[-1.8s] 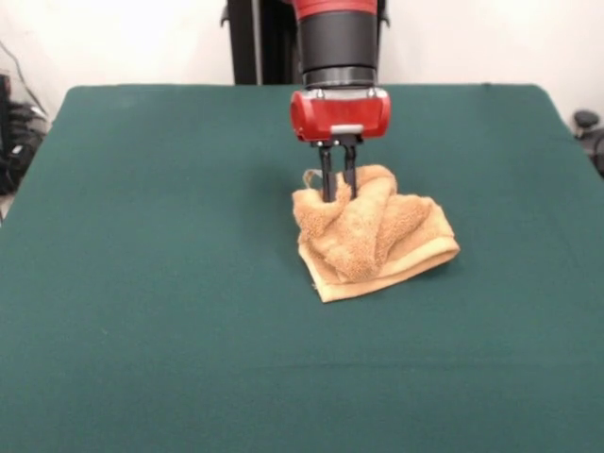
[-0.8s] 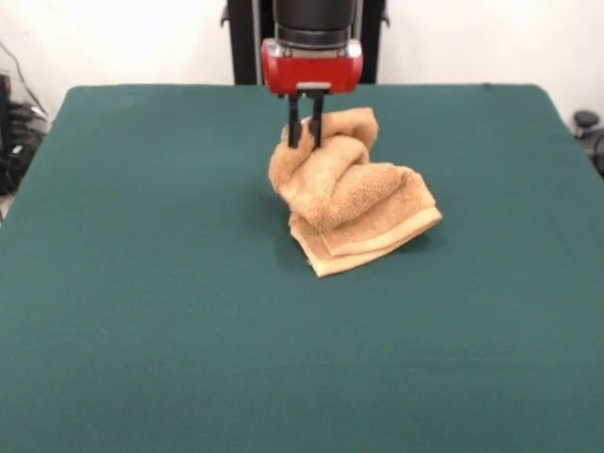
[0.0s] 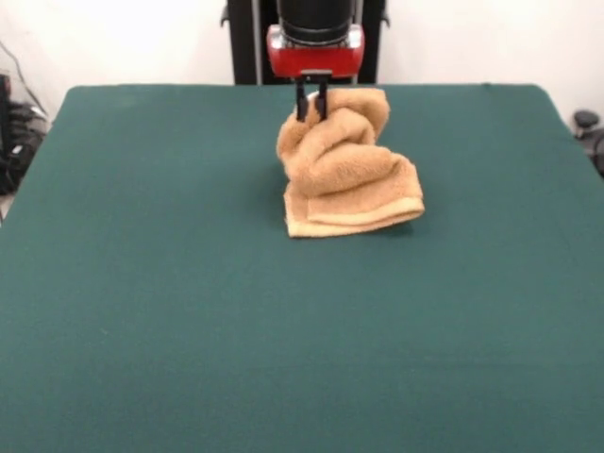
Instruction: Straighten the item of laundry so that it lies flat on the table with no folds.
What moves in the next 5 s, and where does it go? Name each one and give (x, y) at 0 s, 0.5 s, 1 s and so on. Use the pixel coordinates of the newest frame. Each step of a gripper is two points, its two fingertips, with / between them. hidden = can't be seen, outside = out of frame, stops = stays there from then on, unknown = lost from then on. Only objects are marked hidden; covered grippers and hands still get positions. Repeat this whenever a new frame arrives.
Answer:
orange towel: (345, 165) (345, 145) (340, 128) (329, 127) (322, 130) (313, 141) (296, 151) (288, 155) (266, 170) (242, 177) (237, 183)
gripper: (311, 121)/(308, 121) (321, 100)/(319, 100) (319, 91)/(317, 91) (312, 94)/(310, 94) (264, 131)/(261, 131) (267, 143)/(265, 142) (238, 139)/(236, 138) (233, 139)/(231, 138) (214, 139)/(212, 138) (200, 126)/(198, 124) (199, 125)/(197, 124)

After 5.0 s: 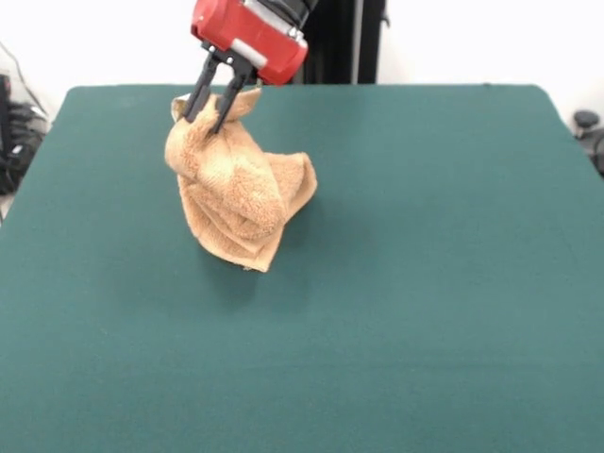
orange towel: (237, 183) (227, 181) (195, 164) (169, 144) (158, 135) (155, 136) (156, 132) (156, 127) (156, 124) (153, 114) (144, 99)
gripper: (199, 125)/(197, 124) (187, 121)/(184, 120) (150, 95)/(147, 93) (138, 56)/(135, 54) (135, 34)/(132, 33) (142, 29)/(139, 27) (156, 28)/(153, 26) (158, 17)/(155, 15) (158, 15)/(155, 13) (153, 2)/(150, 0) outside

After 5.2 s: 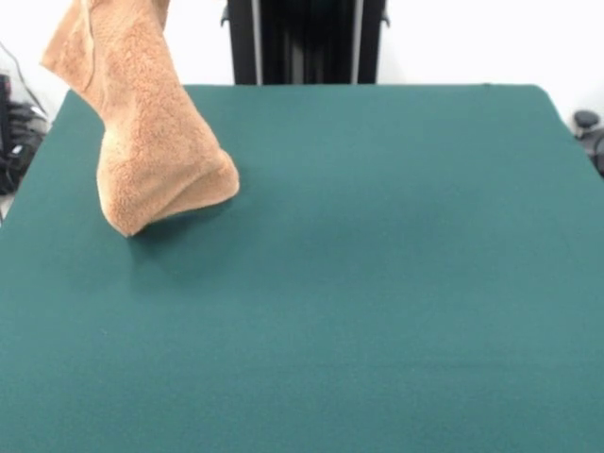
orange towel: (140, 93) (135, 89) (133, 87) (126, 77) (117, 64) (118, 54) (127, 58) (127, 62) (138, 71) (151, 78) (183, 72)

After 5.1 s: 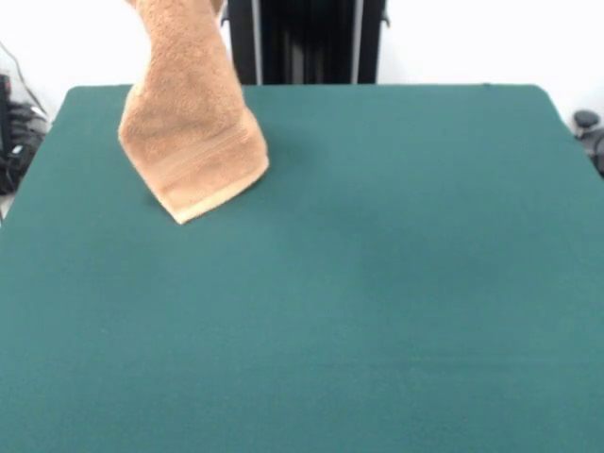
orange towel: (190, 70) (232, 53) (243, 53) (244, 53) (244, 54) (238, 64) (231, 76) (214, 97) (207, 109) (207, 115) (212, 115)
gripper: outside outside outside outside outside outside outside (157, 23)/(155, 21) (152, 24)/(149, 22) (165, 21)/(162, 18) (179, 19)/(176, 17)

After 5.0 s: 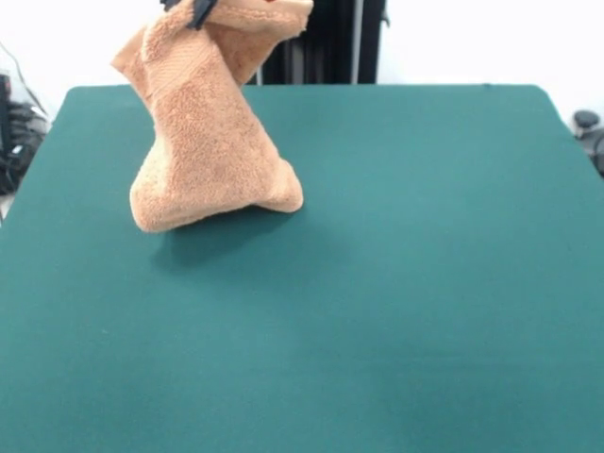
orange towel: (212, 115) (224, 105) (241, 100) (241, 97) (242, 84) (244, 90) (219, 142) (207, 171) (206, 187) (201, 200) (195, 196)
gripper: (179, 19)/(176, 17) outside outside outside outside outside (185, 28)/(182, 26) (176, 64)/(174, 62) (182, 105)/(180, 103) (163, 135)/(160, 134) (144, 133)/(141, 131)

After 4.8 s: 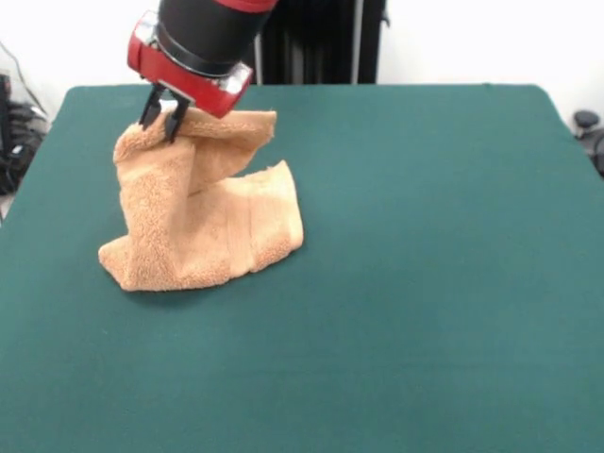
orange towel: (196, 203) (194, 190) (193, 177) (198, 175) (209, 172) (226, 167) (236, 159) (239, 150) (241, 139) (235, 131) (231, 125)
gripper: (156, 135)/(153, 133) (140, 135)/(138, 133) (159, 107)/(156, 106) (180, 96)/(178, 95) (197, 96)/(195, 94) (234, 90)/(232, 89) (246, 83)/(244, 82) (248, 72)/(246, 71) (251, 60)/(249, 59) (235, 48)/(233, 47) (215, 34)/(213, 33)

